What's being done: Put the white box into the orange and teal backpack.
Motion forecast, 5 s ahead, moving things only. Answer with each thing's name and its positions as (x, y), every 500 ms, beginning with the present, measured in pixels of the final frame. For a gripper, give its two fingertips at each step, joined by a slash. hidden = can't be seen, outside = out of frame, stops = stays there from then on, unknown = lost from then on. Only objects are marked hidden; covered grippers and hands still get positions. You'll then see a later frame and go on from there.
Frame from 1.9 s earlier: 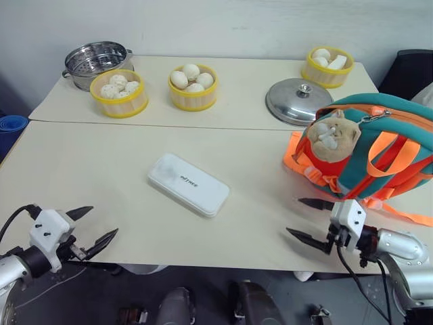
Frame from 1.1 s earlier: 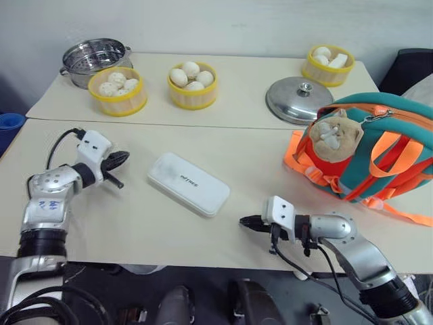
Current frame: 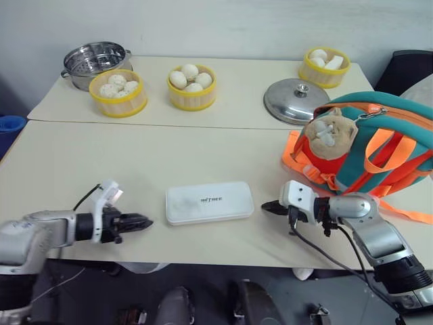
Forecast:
white box: (210, 202) (212, 203) (213, 205) (214, 209) (213, 212) (208, 214) (207, 213) (195, 198) (174, 184) (153, 154) (177, 142)
orange and teal backpack: (371, 148) (371, 148) (371, 148) (371, 148) (371, 143) (370, 143) (367, 142) (342, 142) (312, 149) (293, 164) (290, 168)
beige plush zipper charm: (334, 137) (334, 137) (334, 137) (334, 137) (336, 130) (335, 130) (327, 125) (289, 104) (260, 122) (239, 158) (235, 171)
left gripper: (149, 218)/(153, 222) (177, 199)/(173, 209) (191, 202)/(185, 208) (199, 214)/(194, 211) (199, 220)/(195, 216) (194, 223)/(190, 220) (192, 222)/(188, 218) (182, 207)/(178, 203) (165, 194)/(161, 190) (145, 168)/(141, 164) (169, 156)/(166, 151)
right gripper: (261, 205)/(261, 207) (256, 201)/(256, 203) (273, 201)/(268, 210) (302, 204)/(288, 224) (334, 176)/(315, 194) (367, 184)/(346, 197) (363, 175)/(340, 185) (297, 158)/(287, 162) (269, 171)/(261, 175) (290, 197)/(283, 203) (300, 205)/(293, 212)

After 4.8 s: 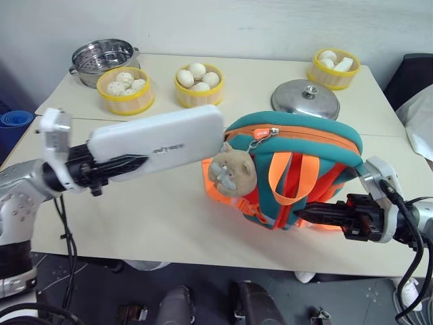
white box: (156, 143) (209, 139) (261, 136) hidden hidden hidden hidden hidden hidden hidden hidden
orange and teal backpack: (288, 169) (293, 166) (298, 162) (294, 162) (295, 156) (300, 152) (301, 157) (301, 162) (300, 161) (299, 159) (294, 155)
beige plush zipper charm: (233, 172) (238, 170) (244, 167) (237, 167) (243, 152) (254, 135) (247, 147) (240, 159) (243, 159) (244, 162) (227, 164)
left gripper: (149, 158)/(144, 154) (200, 153)/(198, 147) (252, 148)/(252, 139) (233, 158)/(236, 140) (212, 167)/(217, 139) (237, 145)/(238, 134) (205, 133)/(204, 130) (199, 142)/(198, 125) (235, 164)/(234, 132) (241, 171)/(241, 149) (225, 170)/(223, 154)
right gripper: (301, 207)/(294, 213) (299, 203)/(292, 209) (298, 200)/(290, 205) (292, 197)/(285, 202) (288, 190)/(280, 194) (288, 190)/(281, 194) (293, 197)/(286, 200) (296, 200)/(290, 203) (296, 199)/(289, 202) (299, 196)/(292, 199) (307, 190)/(300, 193)

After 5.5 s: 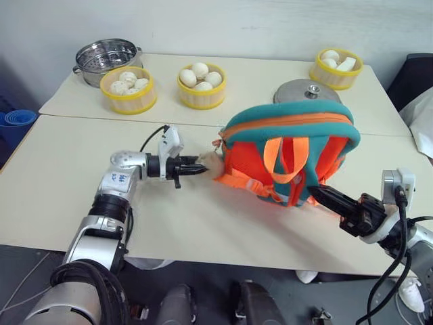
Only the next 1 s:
beige plush zipper charm: (210, 165) (206, 159) (203, 158)
left gripper: (208, 169)/(206, 160) (176, 199)/(171, 177) (152, 225)/(146, 194)
right gripper: (314, 185)/(307, 188) (335, 184)/(323, 202) (350, 183)/(334, 214)

